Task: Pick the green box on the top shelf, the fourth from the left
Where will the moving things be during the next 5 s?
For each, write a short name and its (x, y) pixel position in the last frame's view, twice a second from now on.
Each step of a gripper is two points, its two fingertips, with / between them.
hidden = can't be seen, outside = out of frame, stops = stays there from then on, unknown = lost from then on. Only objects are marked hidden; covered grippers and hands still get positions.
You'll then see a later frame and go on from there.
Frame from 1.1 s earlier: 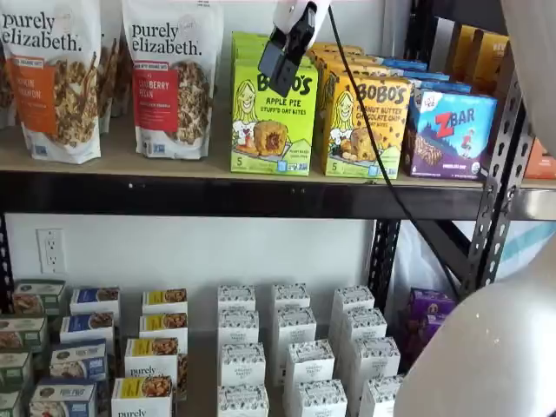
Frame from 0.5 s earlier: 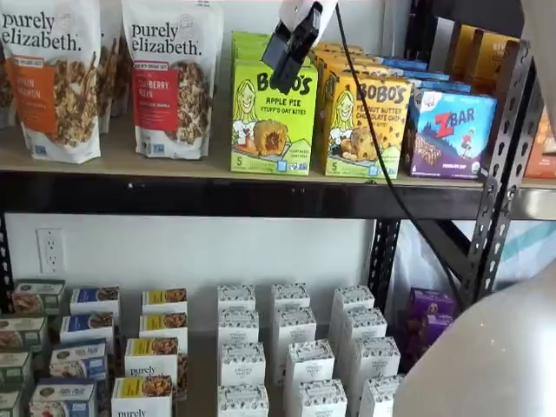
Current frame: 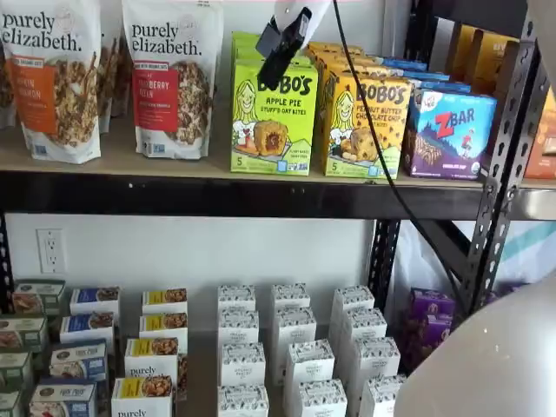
robot gripper: (267, 85)/(262, 52) (265, 83)/(263, 49) (275, 82)/(271, 49) (283, 82)/(277, 52) (291, 85)/(282, 57) (296, 90)/(284, 62) (294, 95)/(284, 64) (291, 101)/(283, 68) (290, 108)/(283, 73) (288, 110)/(283, 78) (287, 111)/(283, 82)

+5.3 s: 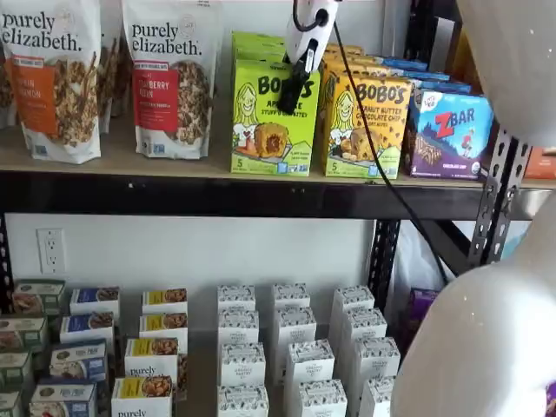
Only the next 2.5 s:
green Bobo's apple pie box: (275, 118) (275, 117) (275, 114) (277, 107) (282, 95) (290, 93)
robot gripper: (286, 111)/(283, 85) (286, 111)/(283, 87) (285, 106)/(283, 83) (288, 97)/(287, 75) (294, 85)/(292, 63) (304, 84)/(301, 60)

